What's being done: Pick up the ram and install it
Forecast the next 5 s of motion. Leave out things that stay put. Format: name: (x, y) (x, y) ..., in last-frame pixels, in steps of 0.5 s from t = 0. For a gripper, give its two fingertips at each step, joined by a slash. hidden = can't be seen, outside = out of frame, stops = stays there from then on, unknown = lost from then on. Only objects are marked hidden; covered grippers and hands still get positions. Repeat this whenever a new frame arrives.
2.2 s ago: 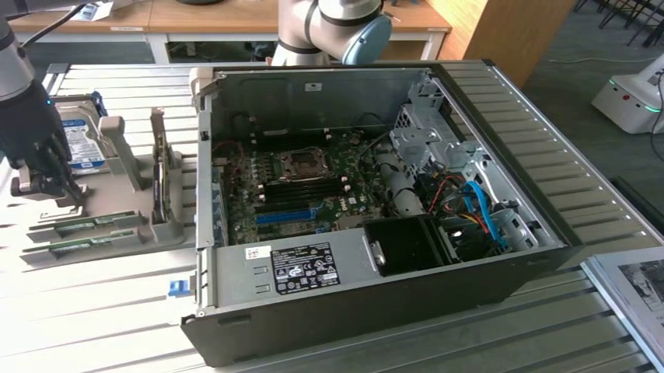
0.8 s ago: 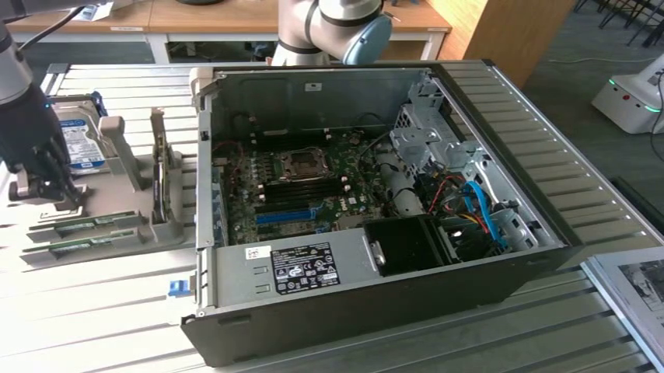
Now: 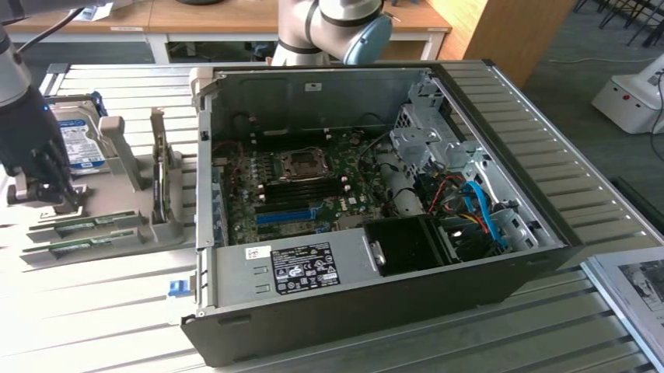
black robot gripper: (65, 212)/(70, 202) (65, 214)/(69, 204) (64, 215)/(68, 205) (64, 217)/(68, 207) (63, 219)/(67, 208) (62, 221)/(67, 211) (62, 222)/(66, 212) (61, 224)/(65, 213) (62, 224)/(66, 214) stops

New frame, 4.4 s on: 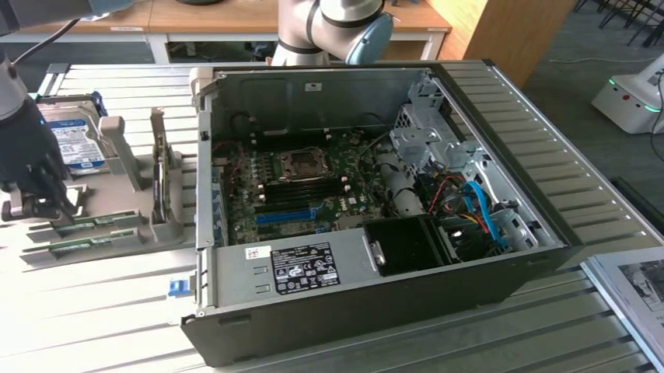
black robot gripper: (62, 225)/(66, 214) (65, 227)/(69, 217) (67, 229)/(71, 219) (69, 232)/(73, 221) (71, 234)/(75, 224) (72, 236)/(76, 225) stops

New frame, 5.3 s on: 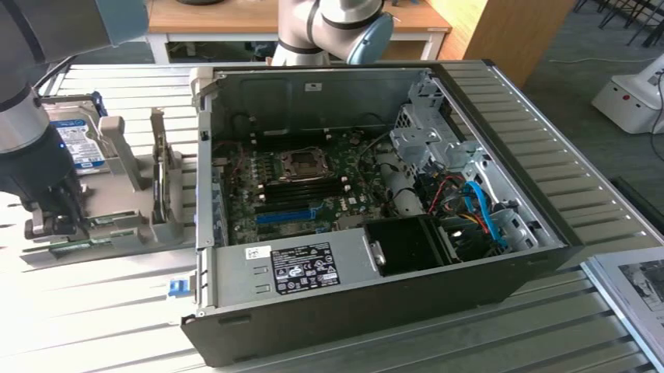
black robot gripper: (78, 239)/(82, 229) (84, 239)/(87, 228) (88, 238)/(91, 228) (89, 238)/(92, 228) (90, 239)/(93, 229) (90, 241)/(94, 230) stops

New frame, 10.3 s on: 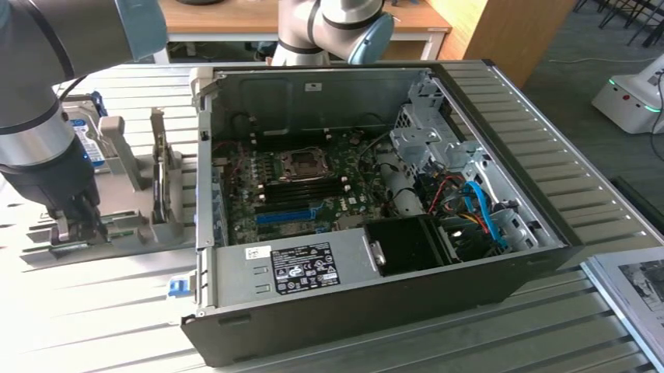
green RAM stick: (82, 246) (82, 246) (82, 246) (82, 246) (80, 244) (78, 242) (76, 240) (74, 238) (71, 235) (69, 232) (66, 229)
black robot gripper: (96, 242)/(99, 237) (96, 241)/(98, 239) (96, 241)/(98, 239) (96, 241)/(98, 239) (95, 240)/(96, 238) (94, 238)/(95, 236) (92, 235)/(93, 233) (91, 233)/(92, 231) (89, 230)/(90, 228) (87, 227)/(88, 225) (85, 224)/(86, 222)

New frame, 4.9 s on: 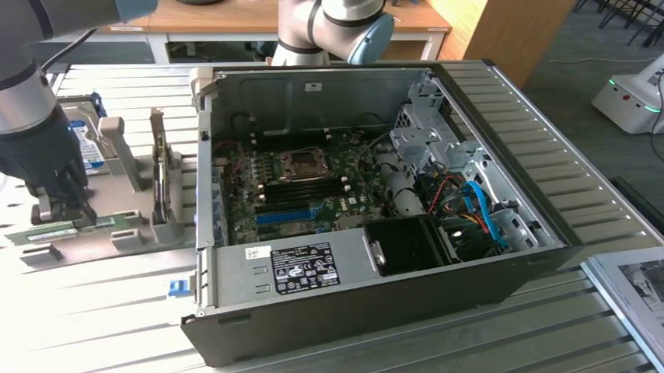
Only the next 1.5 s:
green RAM stick: (66, 230) (63, 226) (59, 221) (56, 218)
black robot gripper: (85, 225)/(86, 223) (82, 221)/(84, 219) (79, 218)/(80, 216) (76, 214)/(77, 212)

